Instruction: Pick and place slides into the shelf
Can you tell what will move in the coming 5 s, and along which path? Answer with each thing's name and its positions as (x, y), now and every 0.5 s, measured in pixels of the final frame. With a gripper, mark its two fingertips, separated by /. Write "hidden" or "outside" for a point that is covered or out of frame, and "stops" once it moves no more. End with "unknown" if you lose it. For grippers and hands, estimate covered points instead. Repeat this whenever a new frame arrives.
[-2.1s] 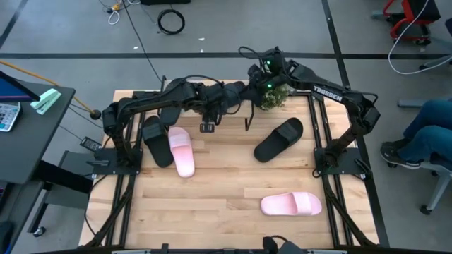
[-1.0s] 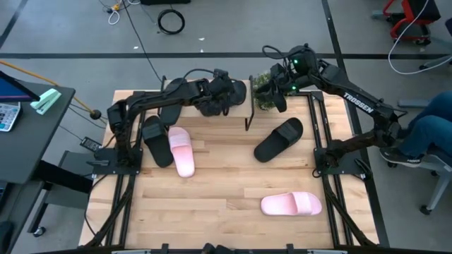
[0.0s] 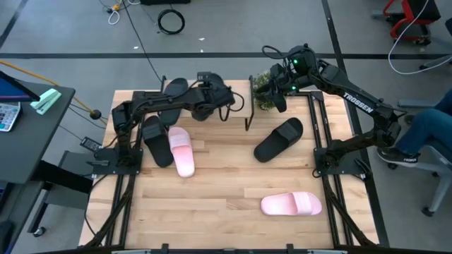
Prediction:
black slide sandal: (208, 97) (198, 97) (192, 97) stops
robot's left gripper: (205, 85)/(205, 86) (186, 84)/(186, 84) (186, 86)/(186, 89) (183, 91)/(184, 99) (197, 112)/(197, 120) (214, 146)/(214, 154) (241, 167)/(239, 176) (248, 170)/(246, 178) (248, 167)/(246, 175) stops
robot's right gripper: (255, 98)/(256, 92) (256, 99)/(256, 93) (256, 99)/(256, 93) (256, 99)/(257, 93) (257, 119)/(257, 113) (261, 179)/(261, 174) (275, 177)/(278, 170) (287, 193)/(292, 187) (298, 207)/(304, 203) (295, 209)/(302, 206) (296, 199)/(303, 196)

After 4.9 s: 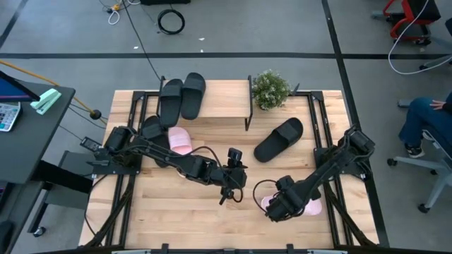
pink slide sandal: (292, 204) (298, 204) (298, 204) (298, 204) (298, 204) (298, 204) (298, 204) (300, 204) (297, 204) (274, 198) (260, 175)
robot's left gripper: (247, 167)/(245, 175) (247, 167)/(245, 175) (247, 167)/(245, 175) (247, 167)/(245, 175) (247, 165)/(245, 173) (247, 164)/(245, 172) (244, 164)/(243, 172) (244, 162)/(243, 170) (238, 158)/(236, 166) (216, 151)/(215, 159) (211, 162)/(210, 168)
robot's right gripper: (292, 200)/(299, 197) (305, 199)/(308, 198) (299, 203)/(301, 202) (294, 204)/(297, 201) (308, 203)/(311, 199) (302, 204)/(307, 199) (306, 202)/(311, 197) (310, 198)/(313, 195) (306, 196)/(306, 195) (272, 176)/(272, 175) (254, 140)/(255, 139)

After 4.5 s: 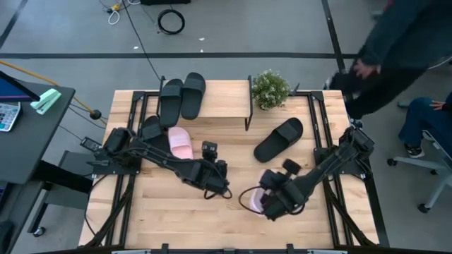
pink slide sandal: (274, 198) (260, 175) (246, 153) (237, 141) (237, 145) (237, 149) (237, 150) (238, 150) (239, 151) (228, 155) (227, 135)
robot's left gripper: (216, 151)/(215, 159) (211, 162)/(210, 168) (214, 159)/(214, 165) (217, 161)/(218, 165) (227, 163)/(227, 167) (238, 162)/(237, 167) (242, 166)/(241, 169) (243, 165)/(242, 168) (242, 164)/(242, 167) (234, 165)/(234, 168) (234, 158)/(234, 160)
robot's right gripper: (272, 176)/(272, 175) (254, 140)/(255, 139) (245, 122)/(245, 121) (237, 123)/(238, 122) (236, 125)/(236, 125) (234, 135)/(235, 135) (233, 136)/(233, 136) (232, 137)/(233, 134) (235, 141)/(237, 134) (260, 143)/(262, 135) (277, 150)/(278, 141)

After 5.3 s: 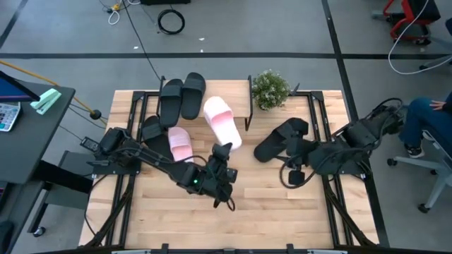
pink slide sandal: (222, 123) (222, 111) (218, 106) (219, 107) (219, 107) (218, 104) (216, 100) (215, 96) stops
robot's left gripper: (231, 143)/(231, 145) (232, 125)/(231, 128) (222, 120)/(223, 128) (219, 131)/(220, 137) (238, 146)/(238, 146) (239, 133)/(239, 133) (226, 126)/(226, 126) (219, 123)/(219, 123) (212, 155)/(212, 155) (184, 157)/(184, 157) (184, 141)/(185, 143)
robot's right gripper: (271, 157)/(272, 148) (270, 160)/(271, 151) (270, 160)/(271, 151) (270, 160)/(271, 151) (269, 157)/(271, 149) (269, 156)/(271, 149) (270, 156)/(271, 149) (270, 156)/(271, 149) (269, 157)/(270, 150) (232, 182)/(232, 176) (196, 164)/(195, 158)

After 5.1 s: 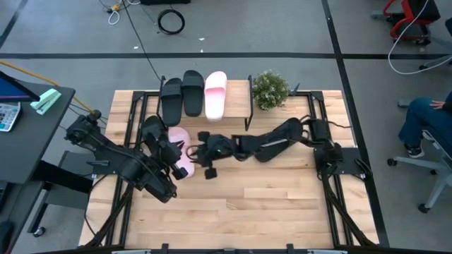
pink slide sandal: (182, 152) (182, 152) (182, 151) (182, 151) (183, 153) (183, 155) (192, 172) (198, 177) (198, 177) (205, 167) (218, 150)
robot's right gripper: (190, 162)/(189, 157) (184, 151)/(182, 143) (185, 143)/(184, 136) (186, 144)/(184, 137) (185, 141)/(184, 136) (184, 150)/(184, 150) (193, 169)/(193, 169) (196, 176)/(193, 168) (195, 176)/(192, 168) (195, 166)/(193, 160) (202, 166)/(202, 166)

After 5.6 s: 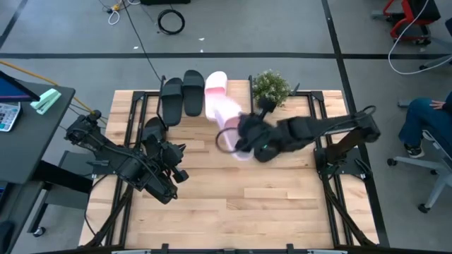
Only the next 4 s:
pink slide sandal: (234, 129) (236, 114) (238, 100) stops
robot's left gripper: (185, 144)/(186, 146) (185, 145)/(186, 145) (186, 145)/(186, 145) (186, 145)/(186, 145) (186, 145)/(186, 146) (186, 145)/(187, 146) (186, 145)/(187, 146) (186, 152)/(186, 153) (177, 165)/(178, 166)
robot's right gripper: (239, 115)/(239, 115) (245, 83)/(246, 82) (241, 86)/(241, 85) (238, 88)/(241, 84) (241, 93)/(244, 88) (237, 100)/(240, 94) (239, 117)/(241, 111) (254, 135)/(257, 128) (266, 158)/(269, 152)

